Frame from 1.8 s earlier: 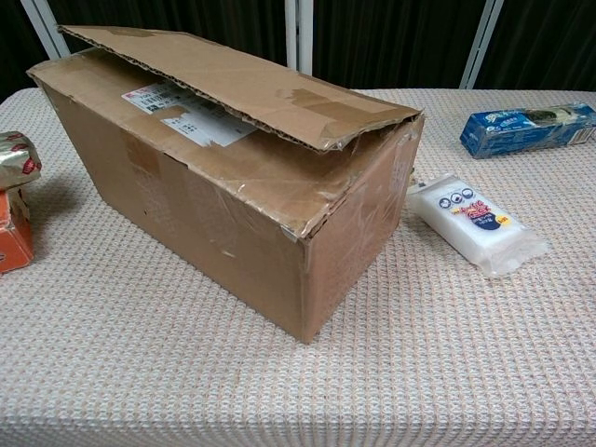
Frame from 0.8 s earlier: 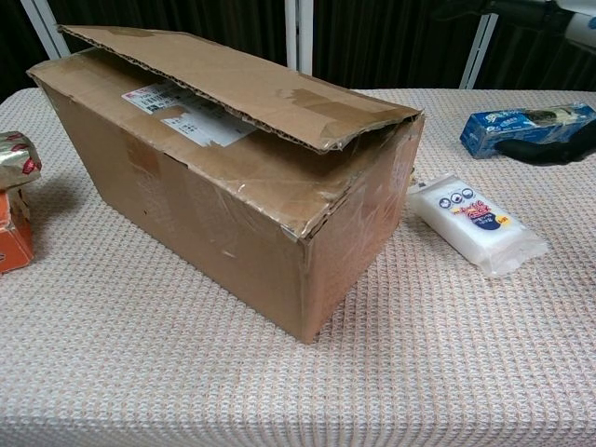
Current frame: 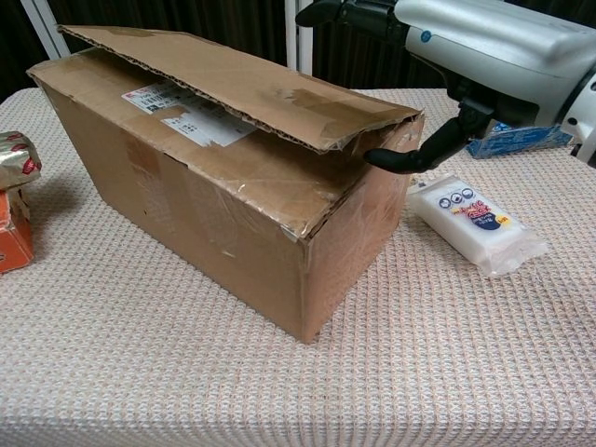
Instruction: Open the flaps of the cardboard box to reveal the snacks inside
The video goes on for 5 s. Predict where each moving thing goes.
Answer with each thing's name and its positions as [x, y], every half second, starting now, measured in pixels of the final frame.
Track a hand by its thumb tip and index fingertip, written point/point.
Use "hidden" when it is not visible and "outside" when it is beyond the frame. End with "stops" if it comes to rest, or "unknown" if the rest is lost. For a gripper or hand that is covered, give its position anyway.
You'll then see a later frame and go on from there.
left robot hand: outside outside outside outside outside [138, 2]/[158, 0] [207, 26]/[223, 7] [269, 29]/[273, 36] [283, 27]/[280, 62] [283, 41]/[277, 75] [270, 40]/[263, 72]
right robot hand: [365, 156]/[297, 20] [339, 125]/[277, 8] [377, 61]/[326, 0] [478, 5]/[438, 0] outside outside outside outside outside outside outside

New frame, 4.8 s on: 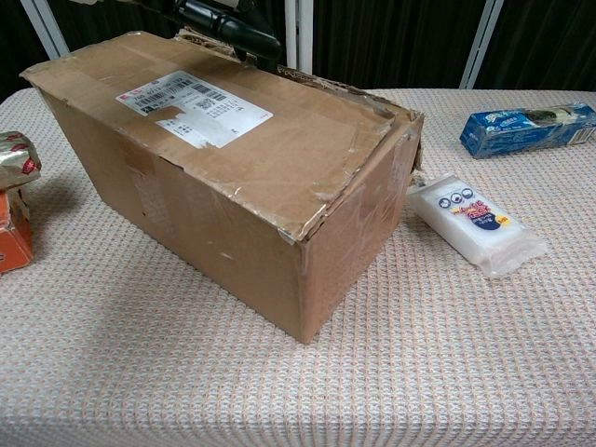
brown cardboard box: [236, 172] [216, 166] [212, 152] [209, 157] [210, 175] [208, 183] [208, 183] [208, 183] [208, 183] [208, 182] [203, 176]
left robot hand: [279, 51]/[271, 81] [257, 23]/[250, 60] [250, 0]/[245, 3] outside outside outside [93, 57]/[151, 0] [173, 107]/[230, 1] [193, 129]/[256, 20] [190, 100]/[255, 17] [159, 23]/[222, 3]

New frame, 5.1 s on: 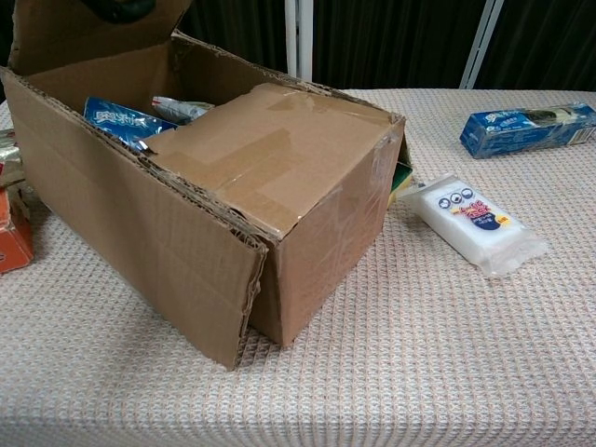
brown cardboard box: [202, 174] [201, 173] [205, 181] [206, 183] [206, 183] [206, 183] [215, 186] [222, 185] [226, 180] [232, 176] [263, 190]
right robot hand: outside outside outside outside [371, 12]/[316, 13] [239, 63]/[189, 70] [225, 83]/[203, 115] [230, 35]/[215, 75] outside outside outside

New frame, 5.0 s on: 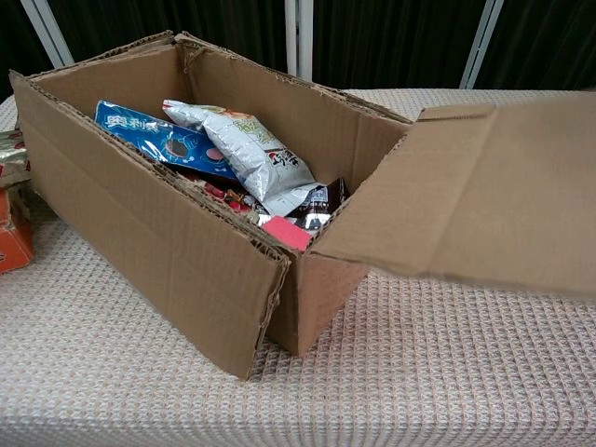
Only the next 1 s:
brown cardboard box: [263, 190] [238, 196] [238, 196]

